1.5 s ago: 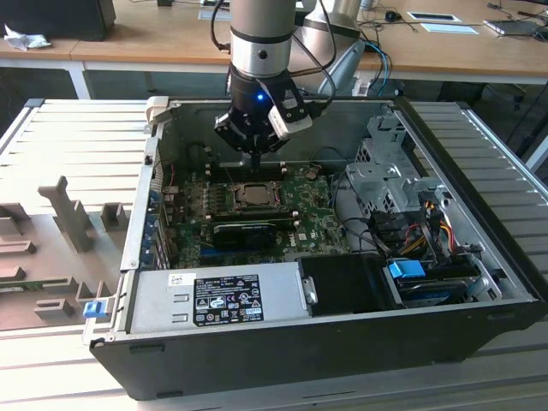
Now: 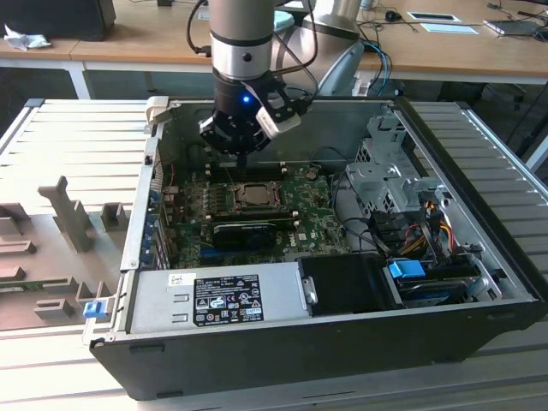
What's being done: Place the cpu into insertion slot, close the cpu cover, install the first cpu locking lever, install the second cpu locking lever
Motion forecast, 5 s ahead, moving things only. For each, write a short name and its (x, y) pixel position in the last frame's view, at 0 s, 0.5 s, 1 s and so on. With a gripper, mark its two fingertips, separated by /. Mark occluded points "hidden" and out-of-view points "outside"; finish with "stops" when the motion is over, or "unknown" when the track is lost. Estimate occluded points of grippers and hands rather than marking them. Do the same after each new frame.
first metal CPU locking lever: (230, 176) (230, 176) (230, 176) (230, 176) (230, 175) (232, 175) (236, 174) (247, 175) stops
gripper: (244, 171)/(243, 171) (233, 172)/(233, 172) (222, 173)/(222, 173) (219, 170)/(218, 170) (219, 164)/(218, 164) (225, 165)/(225, 165) (235, 165)/(234, 165) (248, 166)/(247, 166) (252, 168)/(251, 168) (254, 171)/(253, 171) (255, 171)/(254, 171)

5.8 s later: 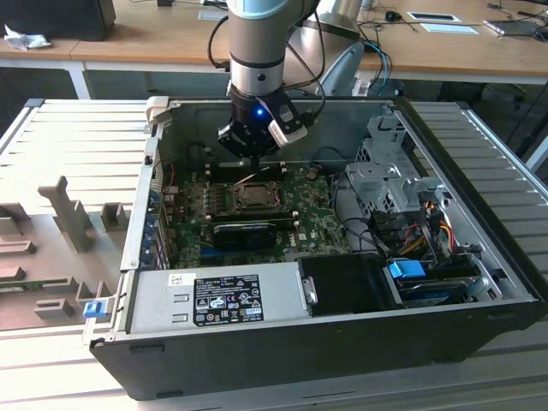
gripper: (257, 172)/(257, 172) (257, 173)/(257, 173) (258, 173)/(257, 173) (258, 173)/(257, 173) (258, 174)/(257, 174) (259, 174)/(258, 174) (261, 175)/(261, 175) (264, 177)/(263, 177) (264, 179)/(264, 179) stops

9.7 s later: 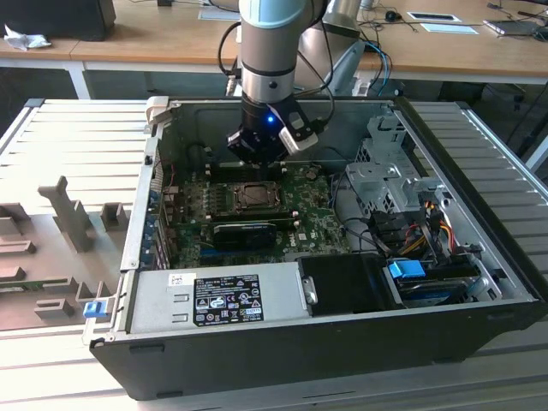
gripper: (265, 178)/(265, 178) (266, 180)/(265, 180) (266, 177)/(266, 177) (267, 172)/(267, 172) (268, 179)/(267, 179) (268, 188)/(268, 189) (269, 195)/(269, 195) (268, 199)/(268, 199) (260, 201)/(259, 201) (252, 204)/(252, 204) (250, 207)/(250, 207)

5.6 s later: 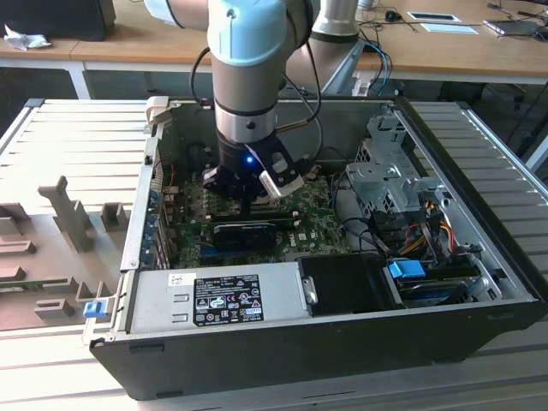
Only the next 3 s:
gripper: (249, 212)/(248, 212) (244, 213)/(244, 213) (238, 212)/(238, 212) stops

